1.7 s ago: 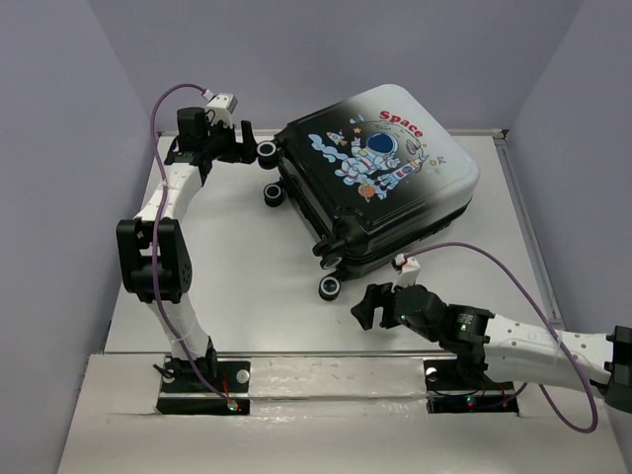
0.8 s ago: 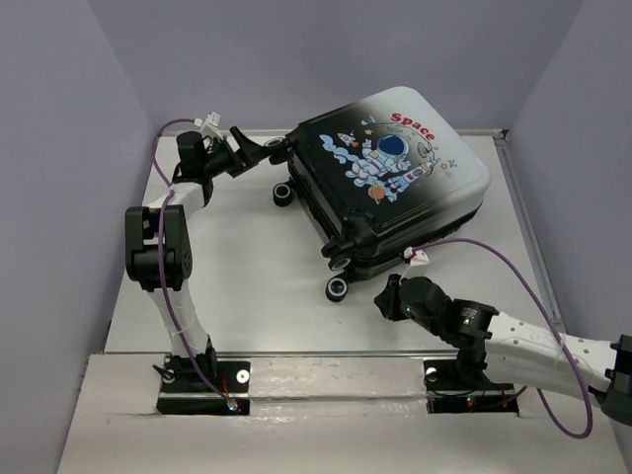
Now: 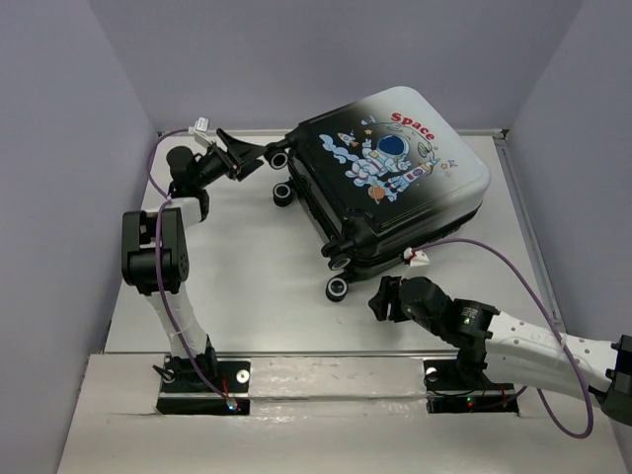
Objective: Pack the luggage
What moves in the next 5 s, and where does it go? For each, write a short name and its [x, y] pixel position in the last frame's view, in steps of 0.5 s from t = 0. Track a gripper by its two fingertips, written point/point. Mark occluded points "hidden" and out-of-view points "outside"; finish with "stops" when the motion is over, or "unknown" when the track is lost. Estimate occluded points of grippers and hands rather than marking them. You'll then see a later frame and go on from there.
black and white space-print suitcase: [384, 184] [384, 184] [384, 184] [384, 183] [385, 182] [382, 180] [369, 171] stops
robot's left gripper: [262, 160]/[266, 148] [275, 139]/[284, 132] [264, 146]/[286, 144] [270, 149]/[288, 150] [272, 148]/[289, 147] [273, 171]/[273, 171] [261, 167]/[271, 164] [235, 154]/[262, 148] [233, 155]/[261, 150] [235, 165]/[263, 161] [237, 167]/[265, 163]
robot's right gripper: [370, 300]/[388, 298] [369, 300]/[389, 297] [368, 301]/[390, 297] [375, 294]/[392, 293] [423, 252]/[423, 252] [445, 223]/[446, 223] [434, 196]/[446, 202] [369, 241]/[389, 236] [326, 260]/[346, 258] [318, 241]/[337, 244] [342, 246]/[354, 247]

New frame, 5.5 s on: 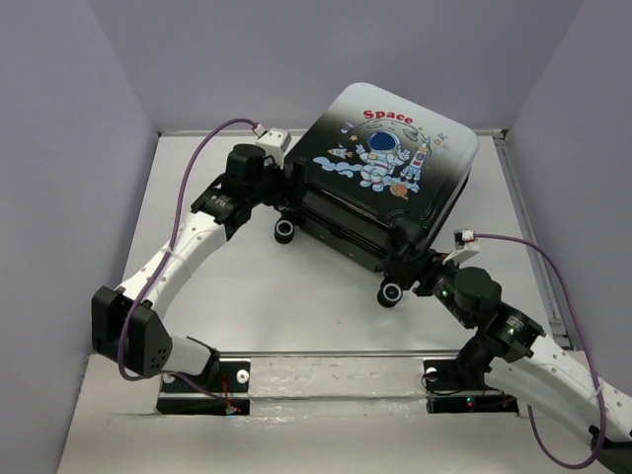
black and white space-print suitcase: [380, 181] [381, 181] [381, 181] [381, 179] [380, 176] [379, 174] [379, 174] [379, 174] [375, 175] [366, 178] [354, 183]
robot's left gripper: [271, 183]/[303, 191] [254, 193]/[287, 198] [273, 199]/[294, 204] [279, 210]/[298, 211] [284, 203]/[301, 199] [267, 198]/[291, 195] [273, 197]/[295, 193] [282, 198]/[299, 195] [277, 195]/[292, 192] [270, 205]/[284, 200] [268, 222]/[283, 218]
robot's right gripper: [391, 262]/[407, 263] [394, 261]/[410, 262] [395, 261]/[411, 262] [398, 255]/[415, 257] [409, 245]/[425, 248] [407, 246]/[424, 248] [406, 247]/[422, 249] [404, 247]/[420, 249] [397, 254]/[423, 257] [395, 249]/[397, 248] [410, 200]/[444, 204]

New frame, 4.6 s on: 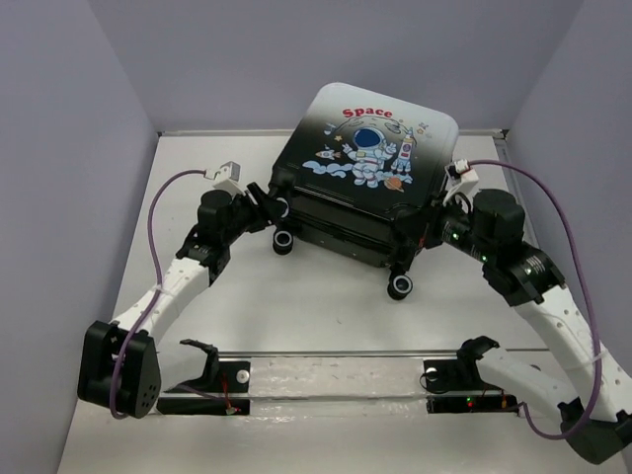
black and white space-print suitcase: [363, 179] [352, 183] [343, 182] [329, 174] [327, 173] [327, 173] [328, 172] [328, 171] [333, 170] [340, 171] [344, 175]
robot's left gripper: [270, 209]/[285, 204] [269, 226]/[284, 223] [277, 239]/[294, 236] [283, 241]/[300, 237] [286, 240]/[302, 235] [284, 240]/[301, 235] [285, 240]/[302, 235] [285, 239]/[302, 234] [303, 233]/[320, 228] [309, 227]/[326, 219] [307, 238]/[319, 231]
robot's right gripper: [395, 221]/[395, 221] [419, 192]/[453, 199] [393, 156]/[414, 161] [378, 136]/[402, 137] [396, 240]/[396, 240] [394, 236]/[405, 236] [389, 218]/[400, 217] [394, 217]/[394, 217] [330, 243]/[330, 243] [278, 246]/[278, 246] [285, 294]/[305, 280]

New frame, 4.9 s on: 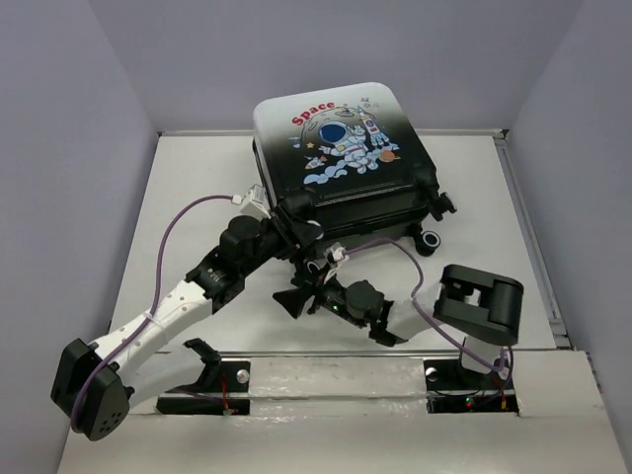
black and white space-print suitcase: [345, 174] [344, 177] [344, 178] [344, 178] [346, 178] [347, 178] [348, 177] [350, 187] [353, 189] [346, 191] [344, 192]
robot's left gripper: [308, 234]/[321, 227] [302, 241]/[320, 232] [293, 235]/[310, 227] [278, 235]/[296, 228] [282, 262]/[288, 261] [292, 255]/[301, 256] [297, 254]/[298, 254] [286, 253]/[287, 253] [277, 249]/[286, 246] [190, 201]/[214, 194] [198, 217]/[228, 214]
robot's right gripper: [275, 289]/[292, 277] [302, 271]/[328, 256] [291, 243]/[316, 231] [290, 238]/[307, 231] [298, 241]/[314, 232] [298, 242]/[314, 233] [298, 242]/[315, 233] [318, 256]/[333, 247] [325, 266]/[339, 256] [288, 270]/[312, 251] [386, 232]/[409, 209]

